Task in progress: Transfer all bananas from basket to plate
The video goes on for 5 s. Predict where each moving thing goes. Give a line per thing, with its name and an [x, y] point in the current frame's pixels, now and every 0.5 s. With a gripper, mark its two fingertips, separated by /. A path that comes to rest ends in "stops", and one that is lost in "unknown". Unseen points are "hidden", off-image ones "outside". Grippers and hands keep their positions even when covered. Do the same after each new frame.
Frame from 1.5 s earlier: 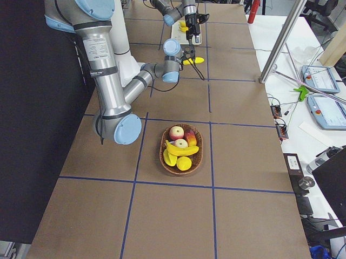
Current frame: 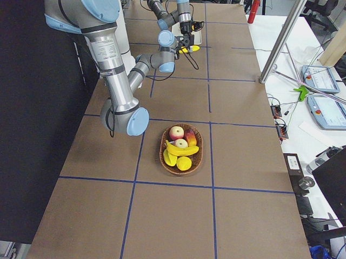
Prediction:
yellow banana: [189, 50] hidden hidden [194, 40] [193, 35] [191, 29] [191, 30] stops
robot's left gripper: [188, 55]/[190, 54] [188, 55]/[191, 54] [192, 53]/[194, 52] [198, 42]/[201, 42] [196, 32]/[198, 32] [195, 30]/[198, 30] [195, 30]/[197, 31] [195, 22]/[200, 24] [196, 19]/[200, 20] [194, 22]/[198, 23] [194, 22]/[198, 23]
robot's right gripper: [178, 48]/[179, 53] [178, 45]/[180, 58] [185, 52]/[185, 66] [194, 70]/[194, 82] [195, 90]/[196, 103] [195, 98]/[198, 111] [195, 97]/[198, 111] [196, 100]/[198, 114] [195, 114]/[198, 128] [188, 133]/[192, 146] [182, 139]/[185, 150]

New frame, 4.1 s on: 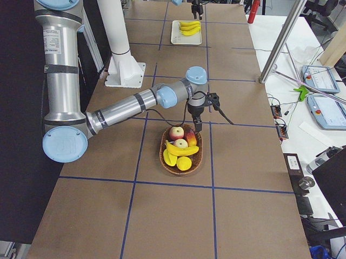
robot's right gripper: [194, 118]/[197, 131] [187, 134]/[191, 147] [181, 140]/[185, 151] [179, 145]/[181, 154] [177, 148]/[180, 157] [176, 149]/[179, 157] [177, 152]/[179, 157] stops

